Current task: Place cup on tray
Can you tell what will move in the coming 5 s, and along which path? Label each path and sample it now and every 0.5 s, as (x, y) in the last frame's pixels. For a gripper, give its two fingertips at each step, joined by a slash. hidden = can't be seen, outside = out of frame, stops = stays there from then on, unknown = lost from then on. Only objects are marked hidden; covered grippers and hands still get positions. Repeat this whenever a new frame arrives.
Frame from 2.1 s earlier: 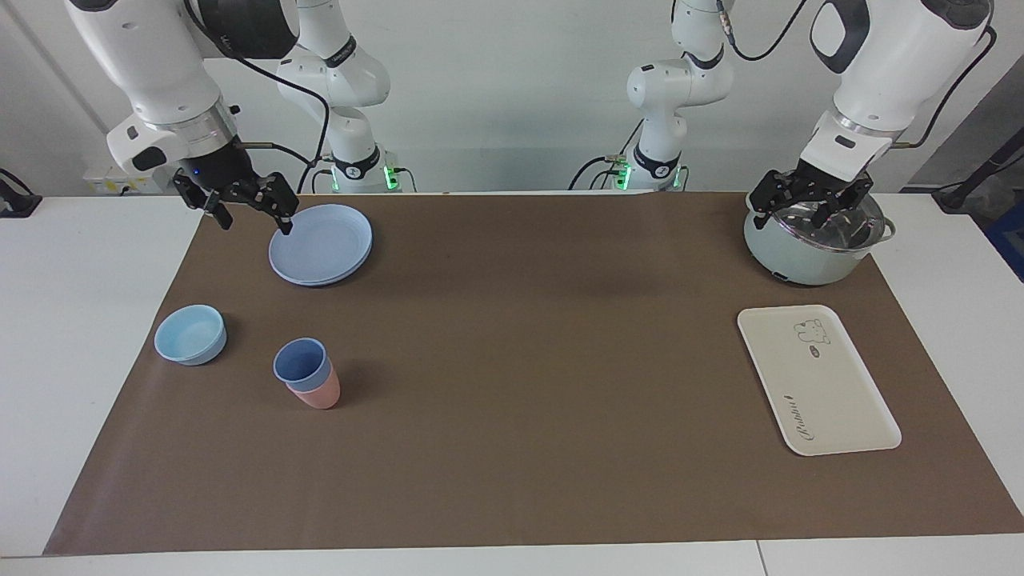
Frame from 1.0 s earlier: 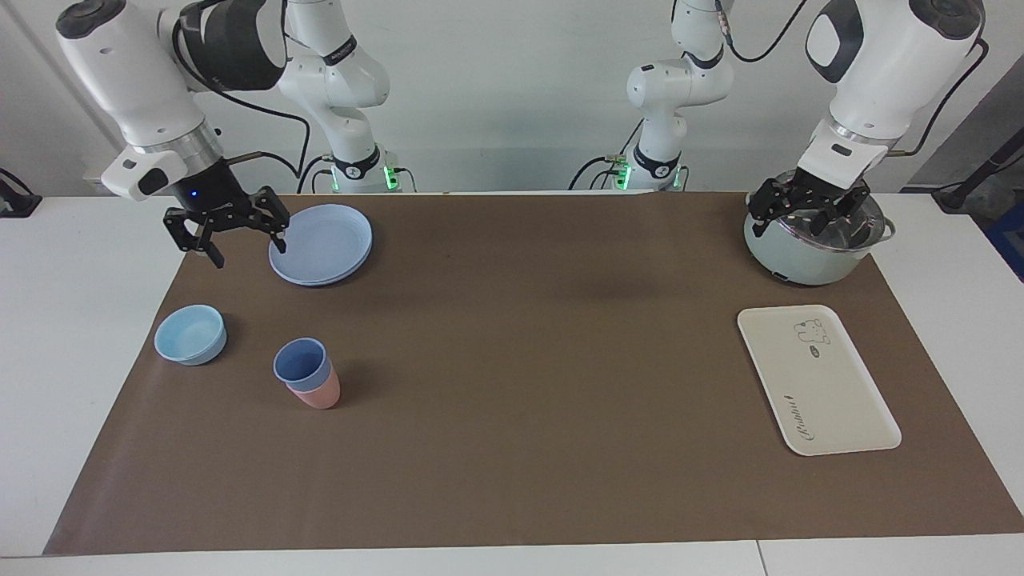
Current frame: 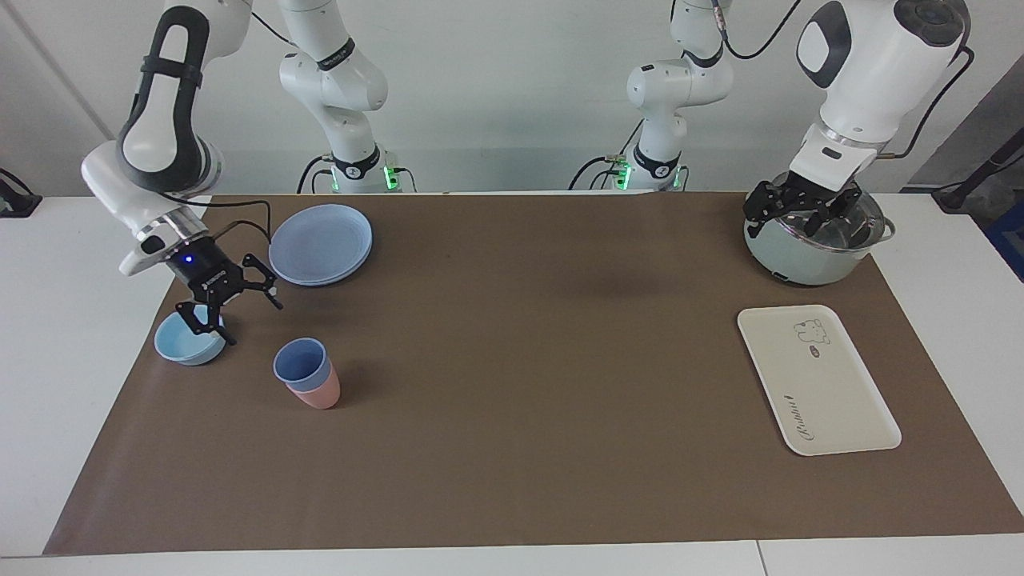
blue cup: (306, 368) (306, 368) (309, 368) (310, 368) (310, 370) (317, 363) (335, 345) (322, 346) (320, 339) (356, 321) (407, 299)
pink cup: (312, 381) (312, 381) (315, 381) (316, 381) (315, 382) (319, 375) (333, 357) (316, 359) (307, 350) (339, 328) (384, 302)
robot's left gripper: (755, 234)/(807, 232) (754, 234)/(807, 232) (756, 233)/(808, 231) (756, 232)/(808, 230) (756, 232)/(808, 231) (751, 233)/(805, 231) (724, 244)/(773, 249) (641, 285)/(681, 291) (577, 320)/(607, 329) (526, 342)/(553, 348) (475, 365)/(501, 370)
robot's right gripper: (237, 345)/(281, 312) (264, 382)/(305, 351) (291, 391)/(332, 359) (294, 394)/(336, 362) (307, 395)/(346, 365) (294, 397)/(335, 373) (316, 374)/(360, 350) (306, 376)/(348, 352) (287, 370)/(327, 341) (328, 345)/(367, 317) (386, 319)/(420, 293)

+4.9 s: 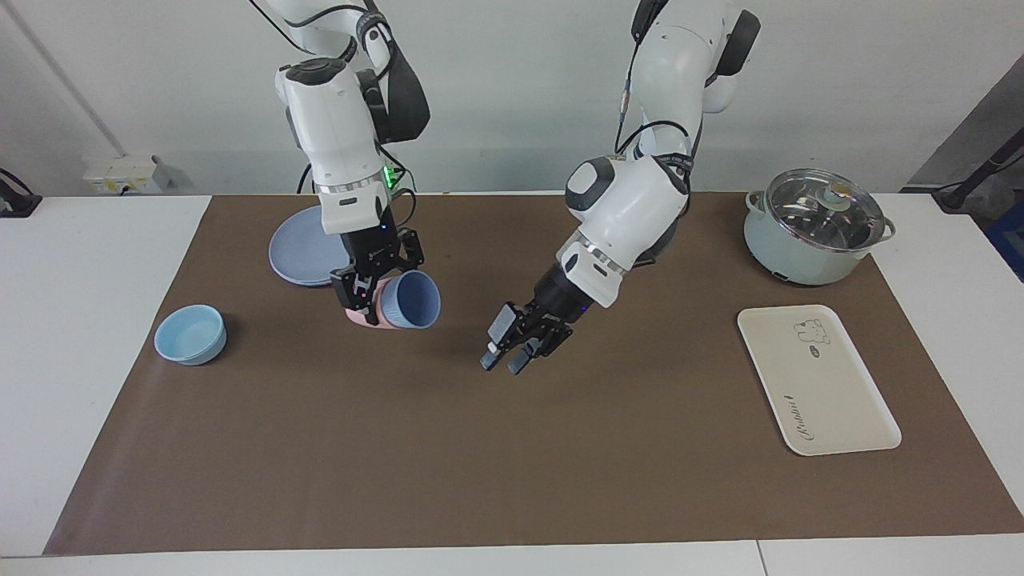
blue cup: (403, 301) (420, 295) (421, 294) (418, 296) (417, 296) (436, 296) (477, 297) (633, 317) (810, 336) (876, 350) (859, 369)
pink cup: (381, 304) (395, 296) (395, 296) (395, 296) (394, 298) (395, 299) (399, 299) (382, 312) (346, 334) (304, 368) (301, 383)
robot's left gripper: (486, 366)/(511, 370) (461, 338)/(489, 344) (455, 319)/(482, 327) (444, 301)/(464, 309) (449, 305)/(451, 306) (449, 306)/(451, 307) (491, 304)/(493, 305) (668, 311)/(669, 312) (857, 322)/(859, 322) (916, 337)/(918, 337) (896, 354)/(898, 354)
robot's right gripper: (375, 323)/(411, 297) (393, 316)/(426, 291) (392, 316)/(426, 291) (392, 317)/(425, 291) (388, 318)/(423, 293) (389, 320)/(423, 294) (391, 319)/(425, 294) (372, 326)/(412, 302) (324, 357)/(370, 330) (286, 390)/(330, 360) (287, 401)/(328, 374)

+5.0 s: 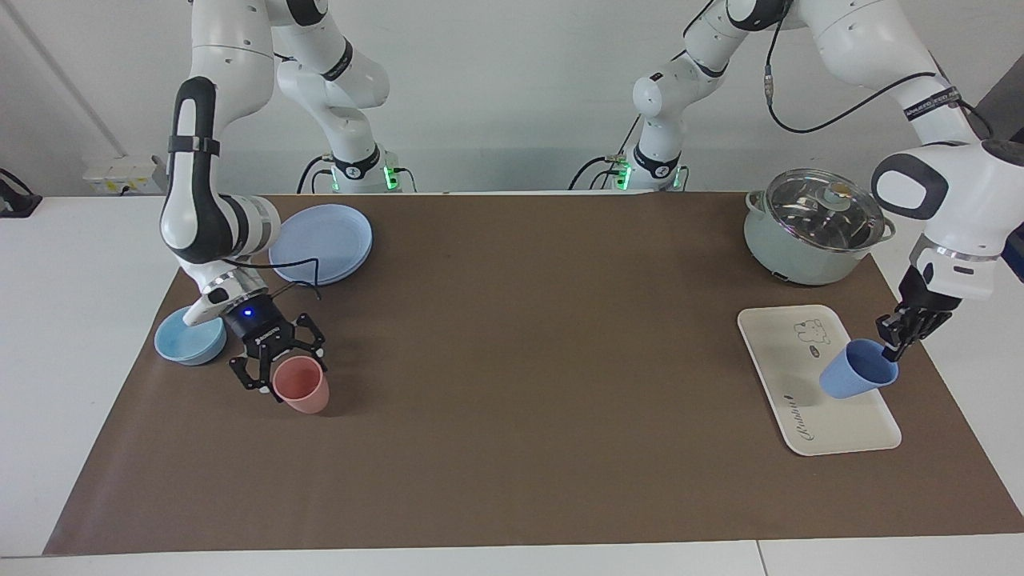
robot's left gripper: (895, 357)/(896, 356) (882, 370)/(883, 369) (875, 372)/(896, 365) (835, 351)/(873, 345) (760, 312)/(806, 310) (726, 283)/(776, 278) (755, 283)/(811, 274) (772, 291)/(827, 281) (781, 294)/(834, 283) (771, 294)/(823, 284) (766, 289)/(817, 278)
robot's right gripper: (286, 401)/(327, 374) (283, 401)/(327, 371) (271, 382)/(322, 355) (255, 375)/(306, 345) (237, 346)/(291, 316) (221, 309)/(280, 290) (251, 281)/(308, 277) (241, 228)/(299, 229) (214, 201)/(271, 204) (216, 209)/(273, 212) (215, 209)/(272, 212)

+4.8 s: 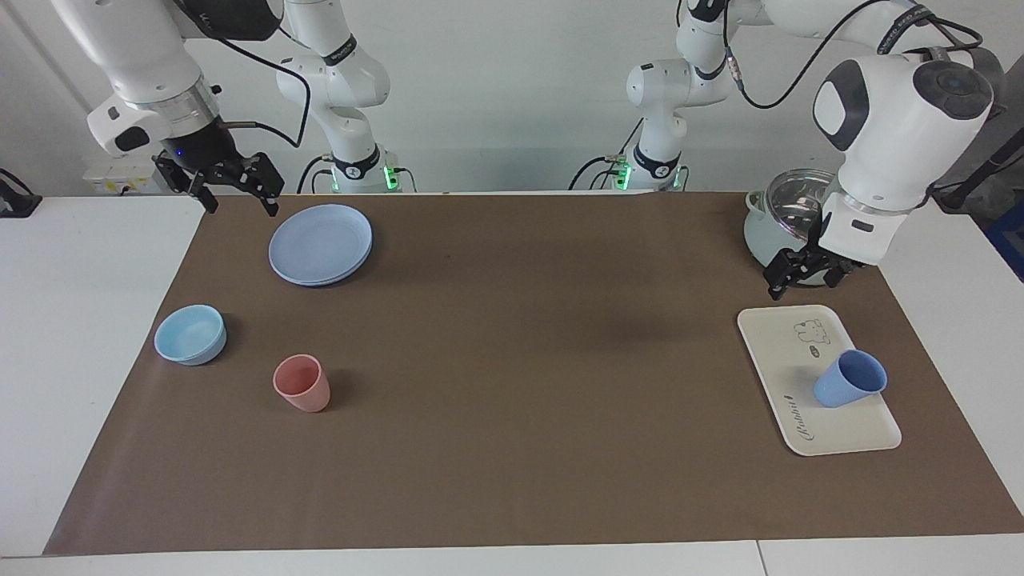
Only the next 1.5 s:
robot's left gripper: (778, 295)/(829, 283) (767, 276)/(819, 265) (770, 241)/(822, 233) (770, 223)/(822, 216)

